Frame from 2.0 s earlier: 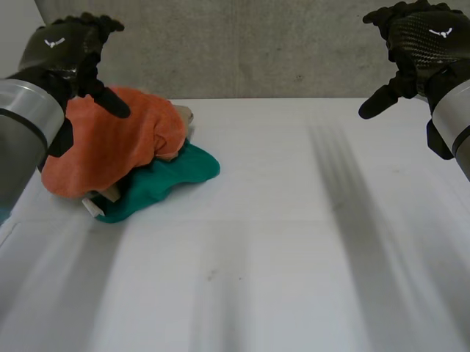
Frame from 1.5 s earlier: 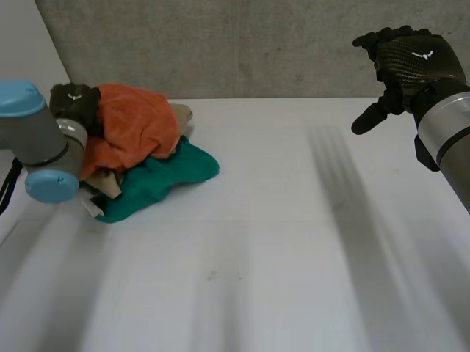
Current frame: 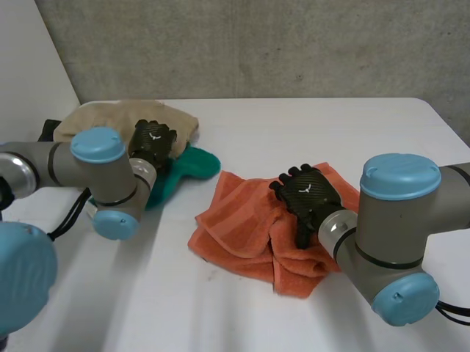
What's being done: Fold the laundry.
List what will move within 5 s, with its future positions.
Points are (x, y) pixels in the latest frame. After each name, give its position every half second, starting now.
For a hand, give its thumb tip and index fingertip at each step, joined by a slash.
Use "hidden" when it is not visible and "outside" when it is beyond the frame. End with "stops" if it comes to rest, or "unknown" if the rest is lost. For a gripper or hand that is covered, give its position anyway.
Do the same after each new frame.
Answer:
orange towel: (279, 228) (281, 228) (282, 228) (283, 228) (275, 219) (266, 209) (261, 205) (263, 207) (264, 209) (263, 158) (262, 93)
khaki shorts: (123, 133) (109, 130) (95, 127) (81, 123) stops
green towel: (148, 175) (131, 173) (115, 170) (98, 167) stops
black garment: (90, 145) (81, 146) (71, 146) (62, 147) hidden hidden hidden hidden hidden hidden hidden
left robot hand: (168, 167)/(175, 135) (192, 189)/(204, 156) (217, 211)/(234, 177) (241, 233)/(263, 198) (229, 174)/(244, 148) (218, 115)/(225, 98) (206, 99)/(209, 87) (193, 147)/(196, 135) (180, 196)/(183, 184) (165, 150)/(169, 138) (150, 82)/(155, 69)
right robot hand: (302, 246)/(271, 186) (317, 248)/(294, 198) (333, 251)/(317, 211) (348, 253)/(340, 224) (344, 253)/(337, 210) (340, 253)/(334, 195) (336, 249)/(331, 190) (330, 238)/(328, 198) (324, 228)/(325, 205) (347, 168)/(346, 149) (377, 96)/(373, 76)

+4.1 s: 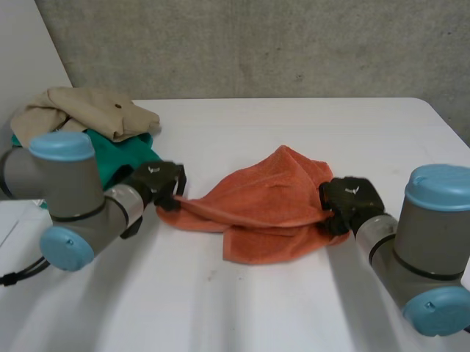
orange towel: (264, 209) (263, 145) (261, 81) (270, 172) (286, 172) (253, 145) (247, 125) (228, 125) (274, 103) (281, 84) (281, 163)
left robot hand: (177, 205)/(181, 194) (162, 137)/(166, 125) (147, 68)/(152, 55) (167, 183)/(175, 165) (159, 158)/(165, 144) (184, 88)/(191, 72) outside outside (94, 87)/(91, 70) outside (152, 165)/(158, 147)
right robot hand: (323, 226)/(324, 207) (353, 154)/(351, 134) (383, 82)/(378, 62) (357, 220)/(343, 180) (402, 194)/(385, 138) (323, 221)/(319, 160) (314, 185)/(327, 143) (416, 111)/(416, 89) outside outside (413, 174)/(405, 154)

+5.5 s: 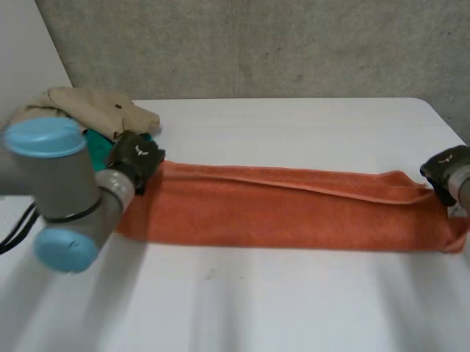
orange towel: (292, 208) (291, 119) (291, 81) (296, 212) (305, 204) (305, 198) (305, 198) (304, 199) (306, 196) (330, 204) (278, 199)
left robot hand: (151, 180)/(162, 160) (142, 120)/(149, 100) (133, 111)/(140, 90) (135, 250)/(155, 221) (172, 174)/(188, 143) (183, 156)/(202, 109) (174, 161)/(194, 101) (170, 162)/(191, 100) (176, 164)/(196, 98) (167, 164)/(187, 92) (168, 160)/(187, 87)
right robot hand: (445, 202)/(427, 180) (447, 125)/(437, 103) (453, 99)/(446, 77) (463, 227)/(448, 206) (445, 187)/(430, 160) (436, 165)/(423, 117) (416, 194)/(400, 146) (437, 170)/(434, 118) (464, 194)/(456, 165) (444, 148)/(427, 117) (246, 226)/(214, 189)

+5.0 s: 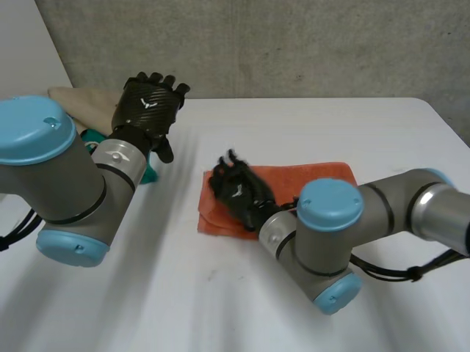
orange towel: (278, 199) (294, 202) (258, 205) (260, 205) (258, 205) (258, 204) (297, 188) (406, 142) (426, 150) (434, 153) (434, 153)
left robot hand: (168, 160)/(187, 87) (203, 166)/(227, 93) (209, 170)/(230, 98) (249, 200)/(266, 135) (230, 221)/(248, 160) (254, 190)/(312, 115) (257, 202)/(321, 124) (263, 191)/(326, 110) (250, 157)/(297, 71) (239, 131)/(272, 63) (231, 111)/(250, 75)
right robot hand: (246, 226)/(214, 189) (372, 209)/(357, 178) (257, 234)/(223, 186) (302, 199)/(289, 140) (303, 223)/(288, 170) (302, 232)/(296, 177) (323, 192)/(319, 163) (429, 137)/(431, 110) (449, 123)/(457, 71) (440, 132)/(444, 69) (411, 157)/(404, 90)

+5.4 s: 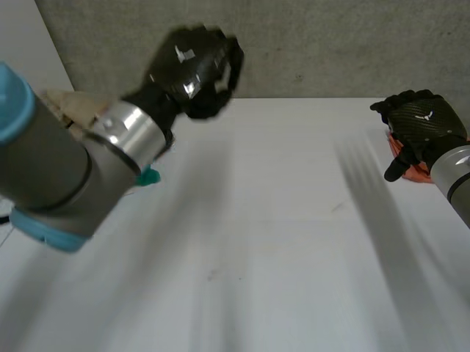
khaki shorts: (88, 125) (102, 126) (142, 132) (257, 227) (254, 226) (249, 171) (243, 80) (241, 48) (246, 103) (251, 158) (265, 188)
green towel: (95, 167) (98, 169) (102, 164) (119, 160) (119, 160) (125, 159) (134, 158) (140, 160) (140, 165) (140, 170) (140, 172)
left robot hand: (224, 95)/(233, 84) (130, 125)/(142, 78) (164, 106)/(173, 79) (256, 239)/(278, 181) (171, 214)/(183, 171) outside outside outside outside (170, 256)/(194, 199) (171, 260)/(194, 210)
right robot hand: (388, 177)/(372, 108) (384, 189)/(367, 120) (383, 194)/(366, 127) (378, 188)/(361, 123) (321, 178)/(298, 125) outside outside outside outside (350, 227)/(327, 183) (365, 234)/(339, 193)

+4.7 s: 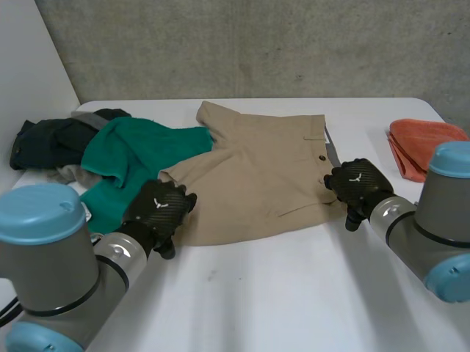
khaki shorts: (253, 180) (273, 193) (293, 206) (310, 220) (309, 68) (292, 126) (290, 149) (275, 143) (257, 136) (267, 155) (277, 175)
left robot hand: (170, 256)/(194, 199) (172, 263)/(194, 218) (174, 270)/(193, 238) (182, 276)/(199, 251) outside (175, 191)/(183, 158) (208, 214)/(219, 155) (172, 155)/(179, 111) (117, 76)/(118, 57) (135, 135)/(140, 115) (153, 195)/(162, 172)
right robot hand: (350, 227)/(327, 183) (375, 239)/(347, 200) (399, 251)/(367, 217) (418, 260)/(383, 231) outside (365, 171)/(350, 144) (337, 143)/(325, 120) (362, 110)/(351, 87) (402, 78)/(391, 54) (397, 138)/(381, 113) (393, 197)/(371, 172)

